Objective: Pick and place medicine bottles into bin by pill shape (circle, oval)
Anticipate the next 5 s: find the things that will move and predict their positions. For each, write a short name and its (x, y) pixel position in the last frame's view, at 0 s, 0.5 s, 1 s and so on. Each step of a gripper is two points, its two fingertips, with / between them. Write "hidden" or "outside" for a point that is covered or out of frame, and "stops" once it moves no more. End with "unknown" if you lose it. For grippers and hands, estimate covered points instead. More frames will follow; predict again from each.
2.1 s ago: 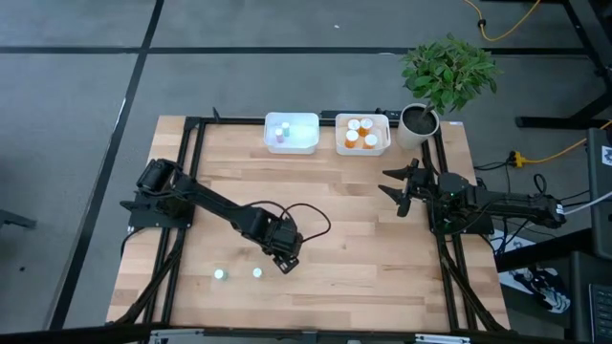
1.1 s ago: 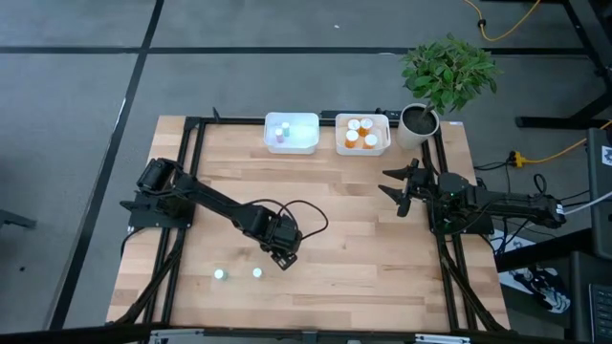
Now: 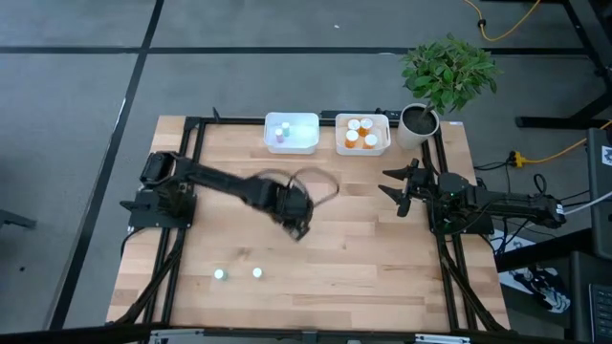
robot's left gripper: (288, 215)/(293, 219) (298, 140)/(303, 143) (298, 125)/(303, 128) (300, 128)/(304, 132) (301, 129)/(306, 132) (304, 127)/(308, 131) (303, 126)/(309, 131) (303, 115)/(311, 120) (282, 154)/(288, 162) (248, 194)/(254, 204) (240, 235)/(243, 245)

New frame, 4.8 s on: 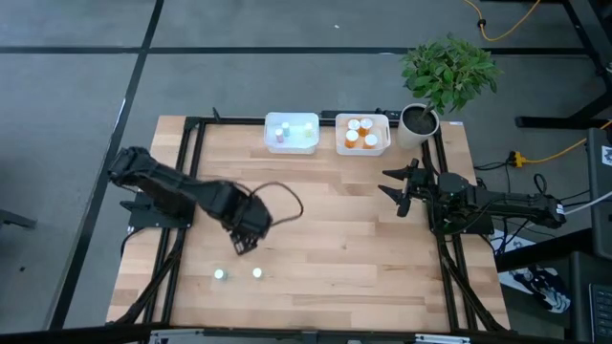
robot's left gripper: (237, 221)/(242, 231) (242, 244)/(244, 255) (250, 247)/(252, 261) (244, 260)/(244, 275) (247, 266)/(247, 280) (258, 263)/(259, 277) (260, 265)/(261, 278) (261, 267)/(262, 274) (305, 197)/(309, 202) (300, 139)/(304, 142) (294, 132)/(298, 135)

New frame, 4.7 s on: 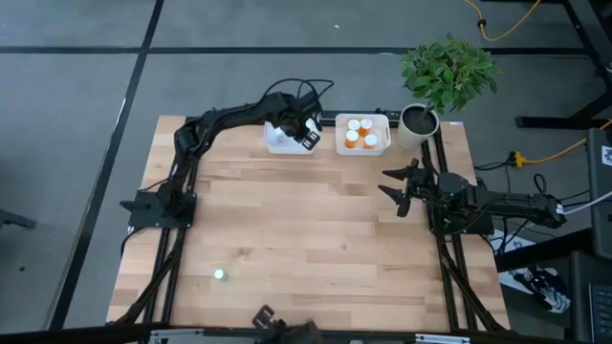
robot's left gripper: (297, 133)/(301, 136) (295, 131)/(299, 134) (296, 132)/(300, 135) (300, 130)/(304, 133) (300, 134)/(304, 137) (298, 133)/(305, 138) (301, 131)/(308, 136) (306, 125)/(313, 130) (290, 141)/(297, 148) (281, 198)/(284, 208) (226, 224)/(232, 234)

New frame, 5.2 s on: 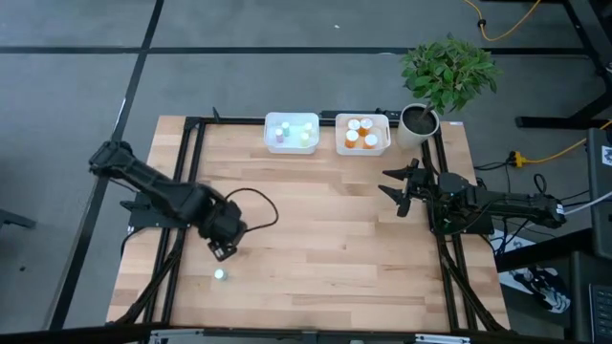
robot's left gripper: (215, 233)/(221, 242) (220, 241)/(225, 256) (204, 258)/(206, 274) (201, 266)/(205, 281) (207, 272)/(214, 286) (216, 265)/(223, 279) (216, 266)/(222, 279) (218, 267)/(223, 279) stops

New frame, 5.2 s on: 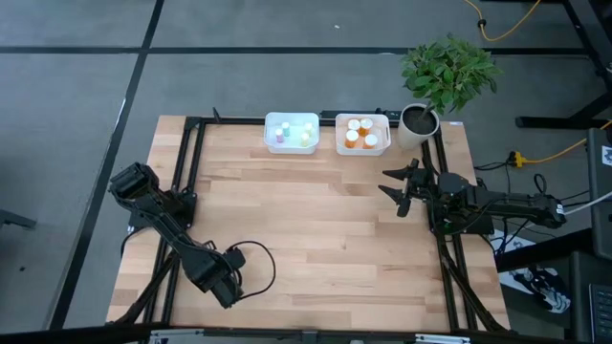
robot's left gripper: (221, 270)/(225, 279) (223, 270)/(227, 276) (268, 229)/(272, 234) (291, 143)/(296, 146) (291, 130)/(295, 134) (289, 135)/(293, 138) (289, 139)/(293, 143) (289, 139)/(293, 144) (288, 139)/(294, 144) (287, 136)/(295, 144) (286, 128)/(294, 135)

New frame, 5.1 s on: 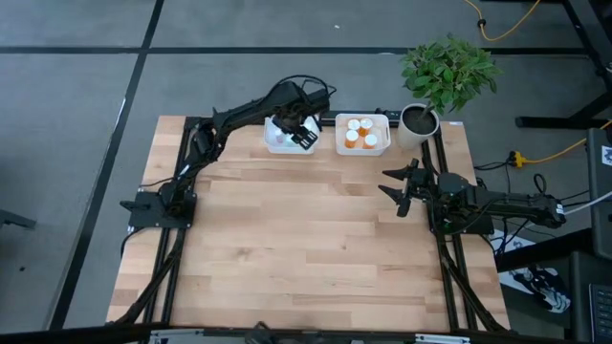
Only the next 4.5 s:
robot's left gripper: (285, 130)/(293, 138) (291, 149)/(296, 160) (261, 163)/(265, 175) (246, 168)/(249, 179) (244, 169)/(247, 180) (246, 176)/(249, 186) stops

